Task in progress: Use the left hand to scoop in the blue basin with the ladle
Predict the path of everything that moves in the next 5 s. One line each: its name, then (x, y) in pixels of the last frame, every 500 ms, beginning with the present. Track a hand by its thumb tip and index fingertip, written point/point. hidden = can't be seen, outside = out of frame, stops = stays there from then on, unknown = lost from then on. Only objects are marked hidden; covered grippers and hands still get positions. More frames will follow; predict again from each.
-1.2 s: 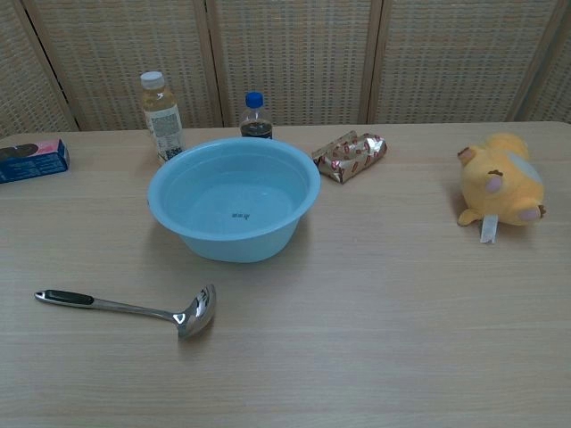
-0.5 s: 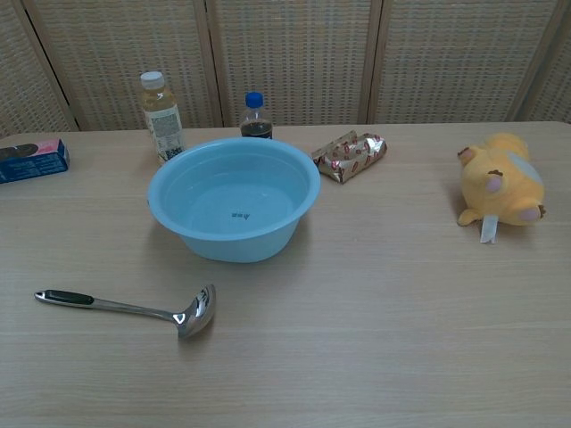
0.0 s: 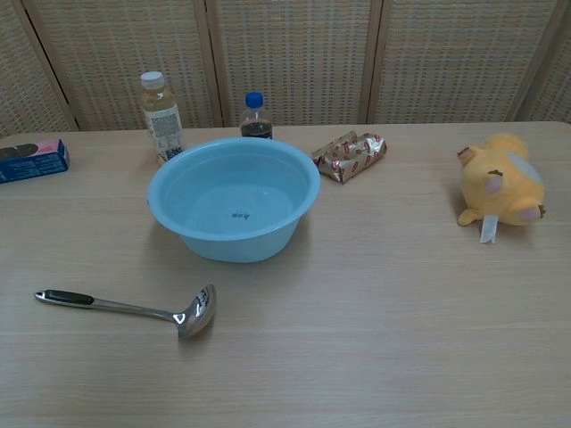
steel ladle with black handle: (139, 310) (139, 310) (139, 310) (139, 310) (139, 310) (139, 312) (138, 305) (142, 259) (163, 185) (199, 152) (217, 174)
left robot hand: outside (24, 293)/(54, 247) (52, 306)/(79, 270) (68, 310)/(89, 281) (78, 311)/(93, 291) (82, 310)/(94, 296) (77, 294)/(86, 282) (69, 239)/(78, 226) (89, 166)/(96, 154) (134, 129)/(140, 121) (163, 146)/(170, 139)

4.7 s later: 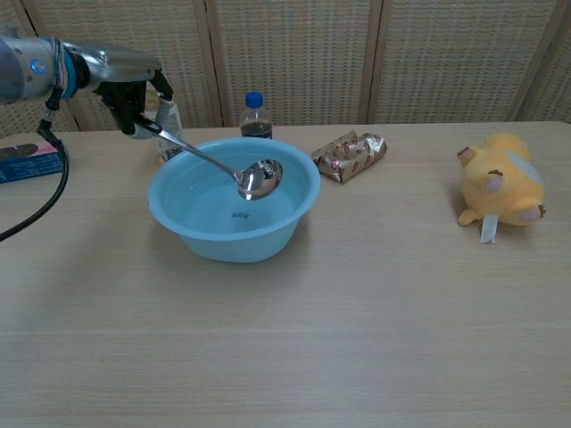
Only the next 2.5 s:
steel ladle with black handle: (211, 160) (221, 184) (222, 193) (226, 165) (211, 136) (186, 123)
left robot hand: (152, 132)/(158, 126) (171, 155)/(178, 148) (177, 165)/(183, 158) (172, 140)/(179, 133) (152, 109)/(159, 103) (128, 95)/(136, 88)

